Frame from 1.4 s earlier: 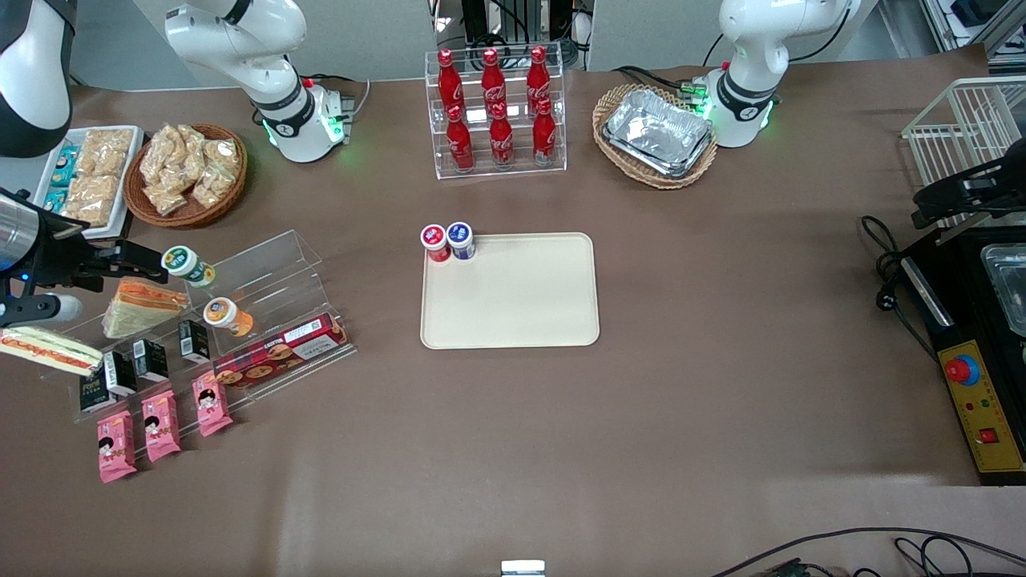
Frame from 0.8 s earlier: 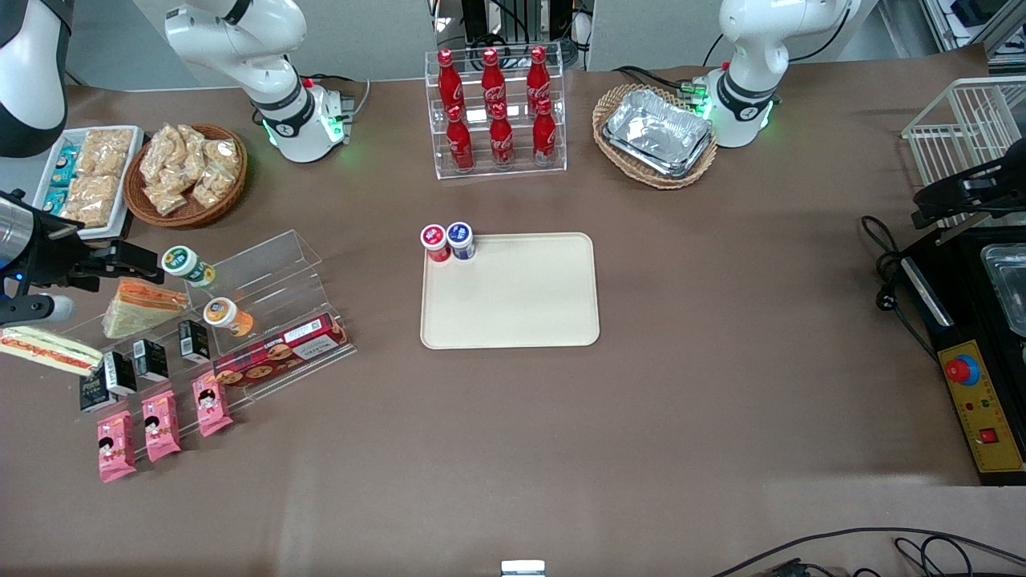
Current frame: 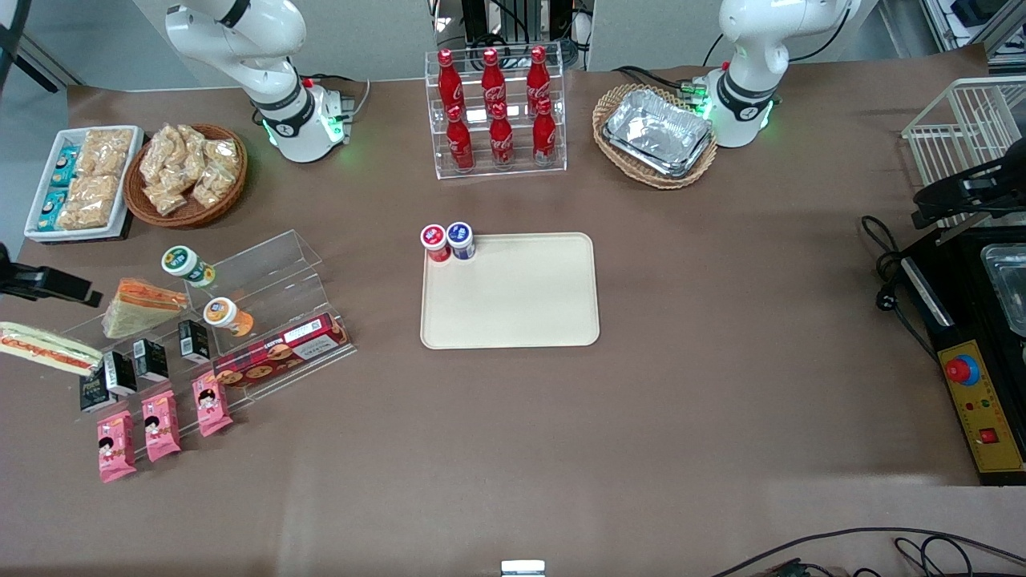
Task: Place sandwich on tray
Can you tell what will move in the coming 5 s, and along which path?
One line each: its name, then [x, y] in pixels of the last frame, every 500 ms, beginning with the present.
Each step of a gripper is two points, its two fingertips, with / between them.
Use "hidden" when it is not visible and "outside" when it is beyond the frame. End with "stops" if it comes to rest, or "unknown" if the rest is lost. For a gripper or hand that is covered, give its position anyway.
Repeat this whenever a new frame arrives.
black two-finger gripper: [101, 293]/[98, 305] [39, 301]/[31, 314] [11, 313]/[3, 324] outside outside outside [34, 311]/[16, 366] [44, 310]/[25, 364] [46, 315]/[31, 360] [46, 322]/[35, 356] outside

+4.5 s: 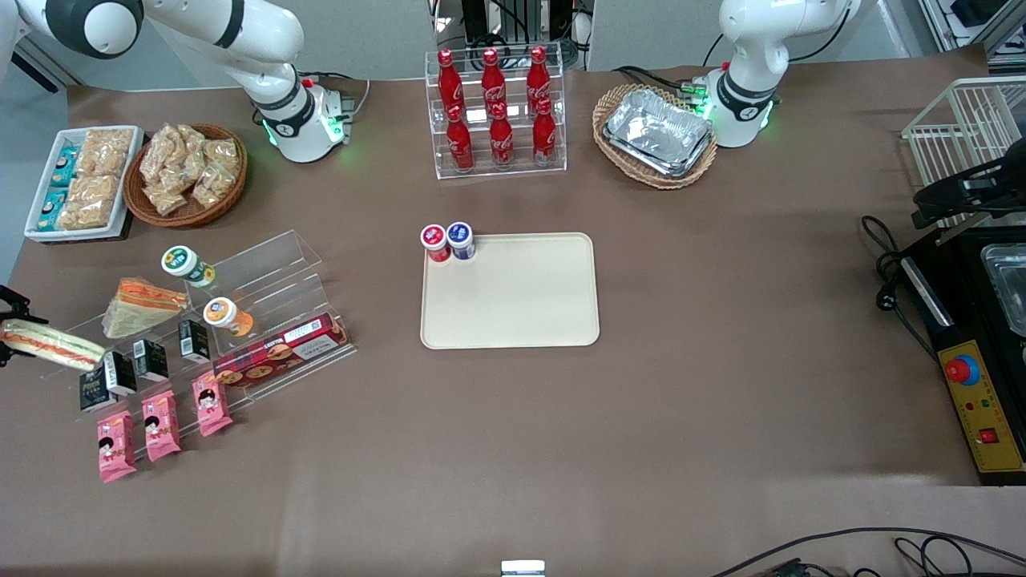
wrapped triangular sandwich: [53, 345] [36, 349] [88, 354] [158, 360] [229, 366] [355, 349] [445, 333] [475, 326] [490, 325] [503, 324] [503, 324]
black two-finger gripper: [46, 322]/[35, 356] outside outside outside [218, 341]/[226, 375] [332, 335]/[336, 364] [428, 329]/[433, 353] [462, 323]/[470, 345] [478, 320]/[488, 339] [493, 315]/[505, 334] [474, 326]/[493, 353]

